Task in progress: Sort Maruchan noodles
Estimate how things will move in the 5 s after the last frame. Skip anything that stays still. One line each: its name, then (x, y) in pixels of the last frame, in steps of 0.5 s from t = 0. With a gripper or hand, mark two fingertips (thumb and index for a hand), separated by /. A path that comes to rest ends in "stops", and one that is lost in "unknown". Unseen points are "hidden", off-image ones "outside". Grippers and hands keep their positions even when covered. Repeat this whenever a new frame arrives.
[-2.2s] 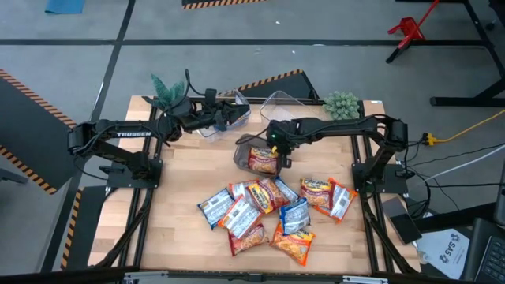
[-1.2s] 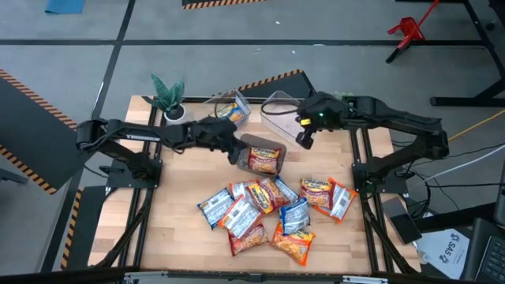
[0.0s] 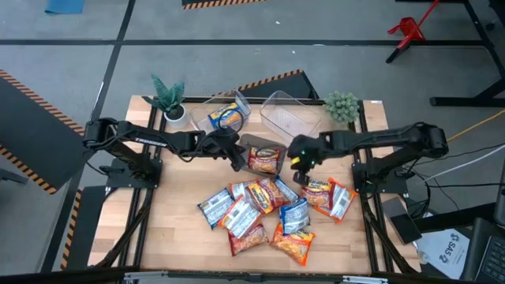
dark red ramen packet: (316, 192) (316, 192) (316, 192) (316, 192) (316, 192) (316, 192) (314, 194) (312, 197) (308, 197) (301, 187) (291, 173)
blue ramen packet: (294, 215) (294, 215) (294, 215) (294, 215) (294, 215) (294, 215) (293, 216) (291, 218) (289, 219) (285, 217) (281, 213)
blue ramen packet: (281, 195) (281, 195) (281, 195) (281, 195) (281, 195) (281, 195) (281, 195) (279, 194) (275, 194) (270, 193) (269, 192)
robot's right gripper: (291, 169)/(291, 169) (279, 183)/(279, 183) (277, 175)/(277, 175) (280, 167)/(280, 167) (310, 177)/(310, 177) (323, 188)/(329, 179) (314, 195)/(322, 185) (314, 201)/(319, 192) (315, 199)/(316, 196) (310, 190)/(311, 186) (295, 154)/(296, 150)

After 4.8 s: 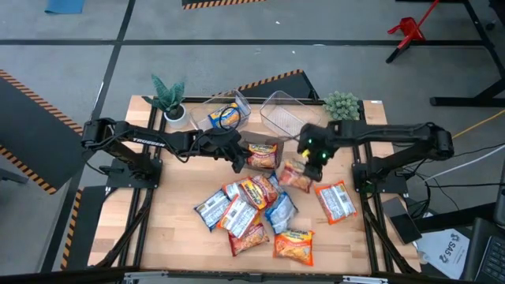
dark red ramen packet: (296, 176) (285, 167) (273, 159) (264, 152) stops
robot's left gripper: (252, 153)/(253, 154) (248, 152)/(249, 154) (241, 143)/(242, 145) (240, 142)/(241, 144) (240, 142)/(241, 144) (240, 141)/(241, 143) (239, 153)/(240, 155) stops
robot's right gripper: (303, 173)/(304, 170) (280, 144)/(281, 141) (271, 146)/(271, 142) (271, 148)/(271, 144) (272, 151)/(272, 147) (271, 151)/(272, 143) (279, 154)/(278, 146) (294, 194)/(291, 185) (290, 200)/(290, 189) (300, 206)/(300, 195) (291, 212)/(292, 201)

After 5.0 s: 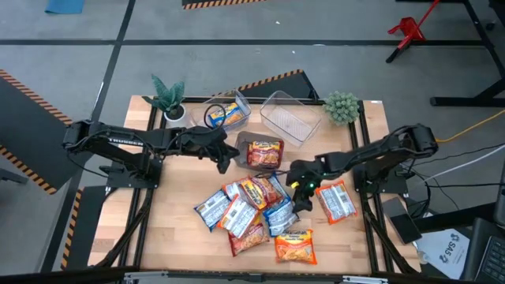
blue ramen packet: (281, 217) (281, 217) (280, 218) (279, 220) (278, 222) (279, 223) (282, 219) (277, 191) (266, 151) (259, 137) (256, 130)
dark red ramen packet: (260, 192) (260, 192) (260, 192) (259, 192) (259, 192) (258, 192) (259, 192) (250, 182) (245, 168) (243, 172) (241, 174)
robot's left gripper: (239, 151)/(240, 153) (239, 150)/(240, 152) (238, 149)/(240, 151) (238, 149)/(240, 151) (238, 149)/(240, 151) (238, 149)/(240, 151) (239, 149)/(240, 150) (237, 144)/(238, 146) (231, 134)/(232, 135) (234, 128)/(235, 133) (237, 123)/(236, 130)
robot's right gripper: (291, 212)/(292, 201) (290, 209)/(292, 199) (292, 213)/(291, 202) (290, 220)/(287, 210) (288, 223)/(284, 215) (289, 222)/(289, 222) (290, 217)/(290, 217) (283, 187)/(283, 187) (275, 154)/(275, 154) (269, 137)/(269, 137) (262, 132)/(262, 132)

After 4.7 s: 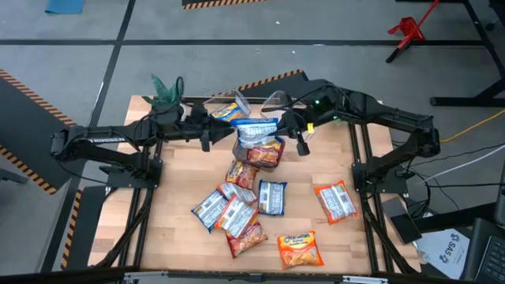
blue ramen packet: (256, 132) (256, 129) (256, 126) (255, 122) (252, 115) (249, 108) (248, 105) (245, 104) (242, 104) (243, 102) (243, 97)
robot's left gripper: (233, 124)/(234, 129) (238, 125)/(237, 132) (236, 125)/(232, 133) (237, 120)/(234, 133) (238, 114)/(239, 131) (243, 115)/(244, 133) (243, 112)/(246, 129) (243, 107)/(248, 122) (240, 101)/(247, 115) (239, 100)/(245, 110) (236, 97)/(242, 105)
robot's right gripper: (268, 135)/(268, 135) (259, 129)/(259, 129) (260, 119)/(260, 119) (264, 113)/(264, 113) (262, 104)/(262, 104) (255, 99)/(255, 99) (255, 92)/(255, 92) (252, 96)/(252, 96) (252, 100)/(252, 100) (254, 108)/(254, 105) (260, 113)/(261, 103)

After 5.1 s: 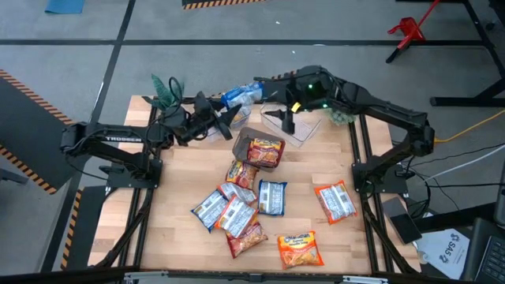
blue ramen packet: (242, 95) (240, 108) (232, 108) (225, 108) (228, 112) (228, 113) (229, 115) (230, 116) (229, 117) stops
hand on the left: outside outside outside (186, 282)/(185, 273) (191, 280)/(194, 268) (189, 279)/(192, 266) (193, 282)/(195, 270) (194, 282)/(196, 271) (192, 282)/(194, 272) (190, 282)/(190, 273) (187, 282)/(187, 274)
robot's left gripper: (234, 96)/(240, 104) (232, 102)/(237, 113) (223, 102)/(224, 111) (229, 101)/(226, 109) (235, 104)/(232, 112) (233, 105)/(230, 112) (234, 107)/(231, 115) (235, 108)/(232, 116) (234, 110)/(230, 120) (226, 107)/(221, 120) (224, 116)/(218, 128)
robot's right gripper: (266, 111)/(267, 101) (275, 104)/(276, 94) (275, 105)/(277, 95) (275, 106)/(277, 96) (277, 108)/(279, 98) (277, 109)/(279, 99) (277, 110)/(278, 100) (274, 114)/(275, 104) (267, 120)/(267, 111) (266, 120)/(266, 111) (262, 125)/(262, 117)

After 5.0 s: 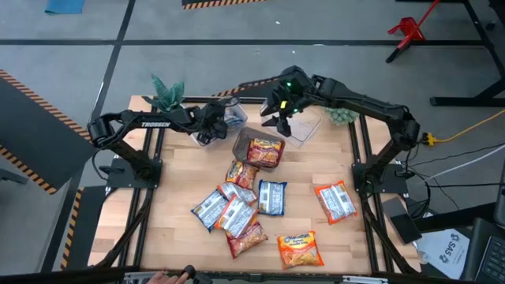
blue ramen packet: (227, 119) (226, 121) (225, 123) stops
hand on the right: outside outside outside outside outside outside outside (269, 282)/(267, 273) outside outside (249, 282)/(251, 277)
robot's left gripper: (224, 116)/(218, 128) (225, 116)/(219, 129) (222, 109)/(215, 123) (216, 97)/(214, 113) (215, 84)/(217, 102) (214, 90)/(215, 108) (207, 100)/(207, 117) (195, 96)/(198, 114) (189, 77)/(199, 94) stops
robot's right gripper: (262, 125)/(262, 117) (255, 126)/(255, 118) (251, 125)/(250, 117) (230, 127)/(230, 120) (221, 125)/(222, 117) (224, 126)/(225, 118) (221, 113)/(222, 105) (226, 103)/(228, 95) (212, 130)/(213, 121) (222, 124)/(225, 116) (226, 113)/(230, 106)

